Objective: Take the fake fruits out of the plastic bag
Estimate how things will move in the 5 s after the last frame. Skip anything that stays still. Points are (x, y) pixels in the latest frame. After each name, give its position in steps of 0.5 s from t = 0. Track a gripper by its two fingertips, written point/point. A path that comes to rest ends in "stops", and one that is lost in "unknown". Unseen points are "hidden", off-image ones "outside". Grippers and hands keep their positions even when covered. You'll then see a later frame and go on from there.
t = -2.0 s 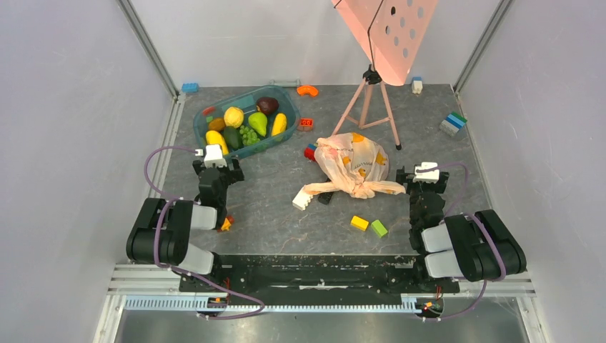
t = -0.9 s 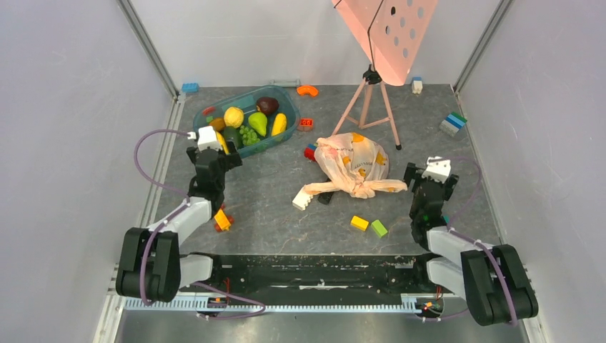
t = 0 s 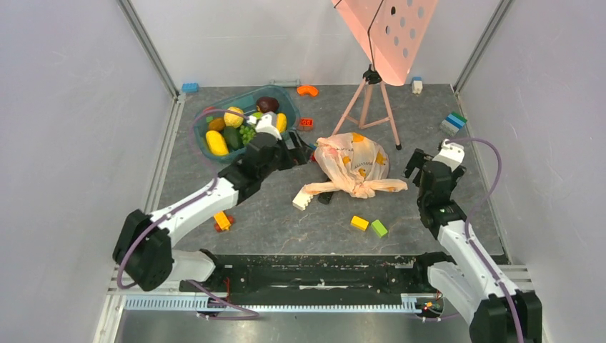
peach plastic bag: (352, 166) (352, 166) (352, 166) (355, 164) (357, 161) (347, 163) (346, 162) (346, 162) (345, 162) (342, 163) (333, 164)
robot's left gripper: (290, 155)/(312, 150) (330, 175)/(351, 172) (331, 181)/(349, 178) (343, 178)/(344, 177) (347, 166)/(347, 166) (336, 159)/(336, 159) (336, 157)/(336, 157) (336, 158)/(336, 158) (336, 158)/(336, 158) (337, 157)/(337, 157) (306, 143)/(306, 143)
robot's right gripper: (413, 163)/(441, 174) (414, 167)/(441, 178) (414, 166)/(442, 177) (412, 163)/(440, 172) (381, 165)/(402, 159) (361, 184)/(374, 175) (344, 200)/(357, 194) (349, 195)/(367, 192) (347, 191)/(360, 189) (355, 189)/(355, 189) (368, 184)/(368, 184)

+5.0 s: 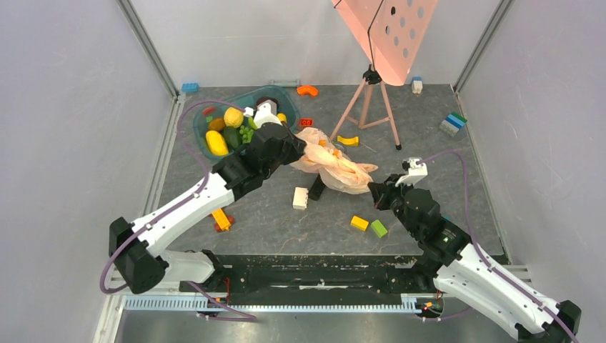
peach plastic bag: (332, 164) (329, 173) (326, 185) (319, 196) stops
robot's left gripper: (304, 142)/(304, 142) (290, 152)/(290, 152) (274, 169)/(274, 169) (259, 173)/(279, 173) (302, 186)/(321, 212) (307, 185)/(322, 210) (302, 192)/(314, 217) (299, 189)/(313, 210) (293, 186)/(311, 207) (295, 192)/(308, 211) (292, 195)/(294, 197)
robot's right gripper: (369, 183)/(369, 183) (379, 180)/(379, 180) (384, 177)/(384, 177) (371, 178)/(371, 178) (359, 168)/(359, 168) stops

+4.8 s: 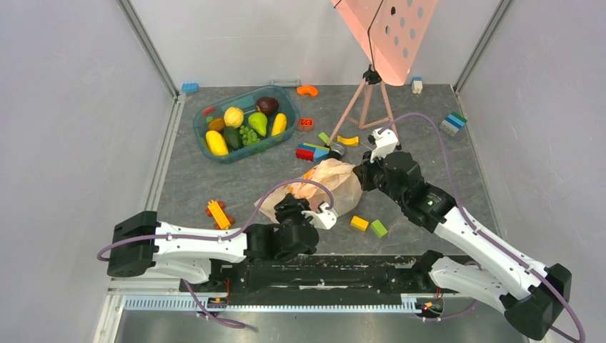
peach plastic bag: (315, 192) (317, 197) (315, 203) stops
robot's left gripper: (291, 194)/(297, 201) (295, 192)/(295, 192) (298, 193)/(298, 193) (298, 195)/(298, 195) (299, 195)/(299, 195) (294, 190)/(294, 190) (273, 187)/(277, 189) (281, 187)/(302, 208) (300, 183)/(318, 209) (312, 184)/(327, 213) (311, 181)/(325, 208)
robot's right gripper: (354, 168)/(354, 168) (347, 174)/(368, 161) (332, 197)/(342, 175) (331, 197)/(340, 177) (328, 203)/(335, 189) (337, 187)/(337, 186) (357, 164)/(357, 164) (349, 164)/(349, 164) stops

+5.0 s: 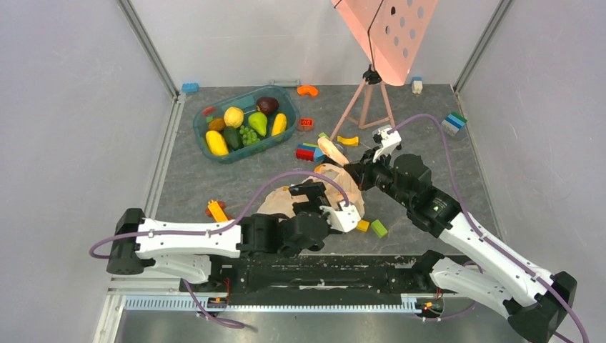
peach plastic bag: (315, 203) (316, 202) (317, 200) (309, 190) (313, 159) (317, 184) stops
robot's left gripper: (312, 181)/(326, 207) (321, 180)/(333, 201) (302, 181)/(302, 181) (284, 151)/(284, 151) (288, 132)/(288, 132) (286, 173)/(286, 173) (294, 173)/(294, 173) (294, 170)/(294, 170) (294, 168)/(294, 168) (291, 168)/(291, 168) (292, 173)/(292, 173)
robot's right gripper: (345, 165)/(345, 165) (346, 164)/(346, 164) (346, 163)/(346, 163) (339, 145)/(339, 145) (347, 128)/(347, 128) (348, 173)/(365, 159) (343, 155)/(354, 144) (318, 177)/(319, 176) (304, 194)/(304, 194) (314, 174)/(314, 174) (307, 175)/(307, 175)

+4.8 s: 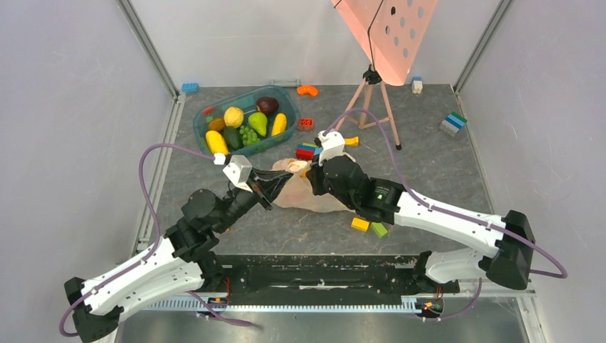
peach plastic bag: (317, 187) (317, 190) (317, 195) (316, 201) (313, 202) (310, 199) (310, 197) (311, 205) (310, 211) stops
robot's left gripper: (292, 171)/(292, 171) (287, 175)/(287, 175) (283, 184)/(283, 184) (283, 196)/(283, 196) (285, 200)/(285, 200) (284, 201)/(284, 201) (279, 200)/(279, 200) (275, 204)/(275, 204) (271, 203)/(271, 203) stops
robot's right gripper: (308, 172)/(308, 172) (315, 190)/(316, 189) (325, 209)/(327, 208) (314, 229)/(329, 215) (311, 231)/(324, 206) (305, 206)/(317, 178) (306, 214)/(318, 186) (300, 248)/(305, 218) (293, 260)/(294, 230) (288, 253)/(293, 222) (290, 227)/(301, 200)

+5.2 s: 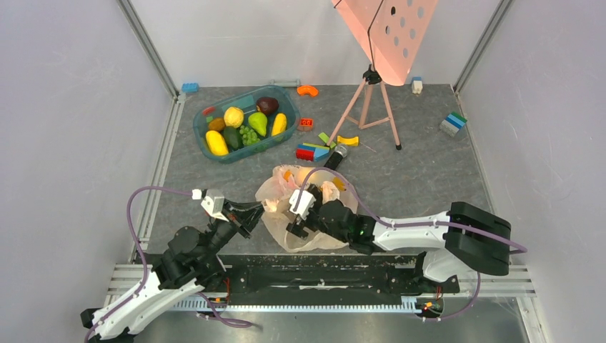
peach plastic bag: (307, 208) (309, 204) (310, 203) (312, 202) (314, 201) (317, 200) (319, 199) (319, 200) (311, 207) (314, 213) (315, 217)
dark red fake fruit: hidden hidden (312, 210) hidden hidden hidden hidden (318, 189) (309, 198) (318, 206) (324, 220)
robot's left gripper: (268, 201)/(268, 201) (270, 202)/(270, 202) (273, 204)/(273, 204) (275, 206)/(275, 206) (275, 206)/(275, 206) (279, 207)/(279, 207) (279, 206)/(279, 206) (279, 206)/(279, 206) (279, 198)/(279, 198) (273, 196)/(273, 196) (269, 198)/(269, 198)
robot's right gripper: (289, 220)/(302, 195) (306, 208)/(326, 188) (309, 204)/(330, 188) (311, 202)/(332, 189) (314, 205)/(335, 190) (310, 198)/(330, 182) (309, 201)/(327, 183) (300, 196)/(315, 178) (287, 212)/(297, 192) (304, 219)/(315, 195) (313, 246)/(314, 218)

